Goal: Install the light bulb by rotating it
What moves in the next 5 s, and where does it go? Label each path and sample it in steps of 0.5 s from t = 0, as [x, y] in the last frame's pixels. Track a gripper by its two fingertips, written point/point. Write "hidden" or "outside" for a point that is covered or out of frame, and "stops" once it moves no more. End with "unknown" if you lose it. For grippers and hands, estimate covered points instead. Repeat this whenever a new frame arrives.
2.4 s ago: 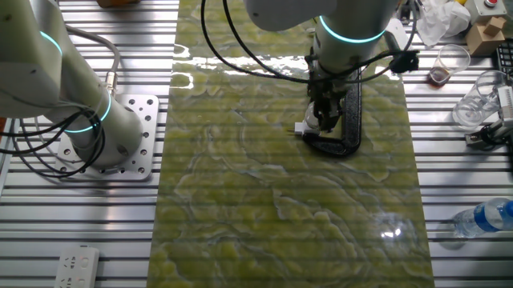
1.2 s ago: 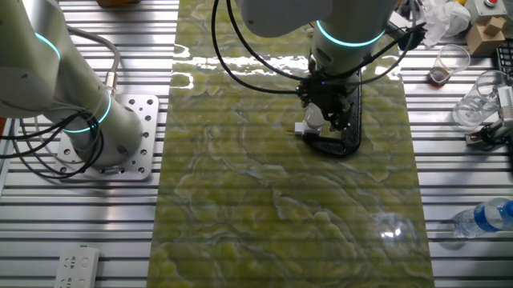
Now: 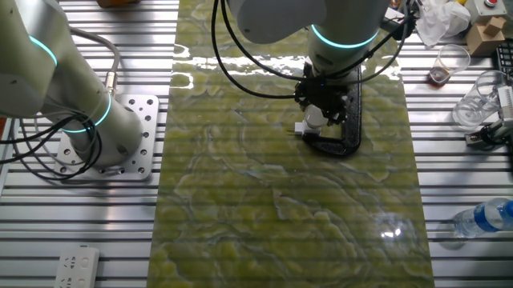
gripper: [306, 110]/[328, 122] [305, 110]/[328, 121] [306, 110]/[329, 121] [308, 112]/[325, 121] [309, 111]/[325, 122] [311, 109]/[323, 124] [313, 109]/[321, 125] [315, 109]/[318, 126] stops

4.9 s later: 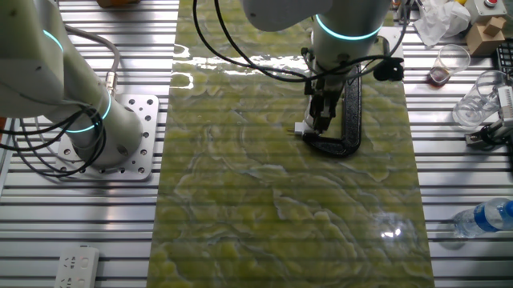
gripper: [316, 107]/[317, 128] [315, 101]/[320, 131] [311, 106]/[323, 126] [308, 107]/[326, 124] [307, 109]/[328, 122] [308, 108]/[329, 122] [308, 109]/[329, 122] [308, 109]/[329, 122] [310, 111]/[327, 121] stops

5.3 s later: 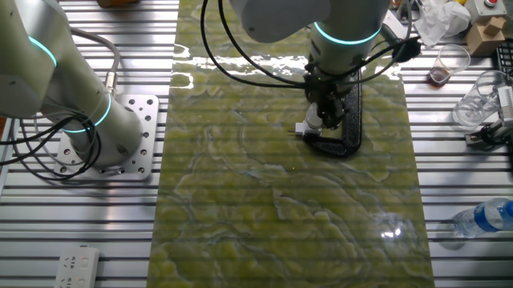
gripper: [314, 109]/[323, 124] [316, 109]/[321, 126] [317, 109]/[319, 126] [318, 109]/[318, 126] [318, 109]/[318, 126] [317, 106]/[318, 128] [316, 105]/[321, 127] [312, 106]/[325, 126] [306, 104]/[331, 125] [303, 107]/[334, 122] [302, 109]/[335, 120]

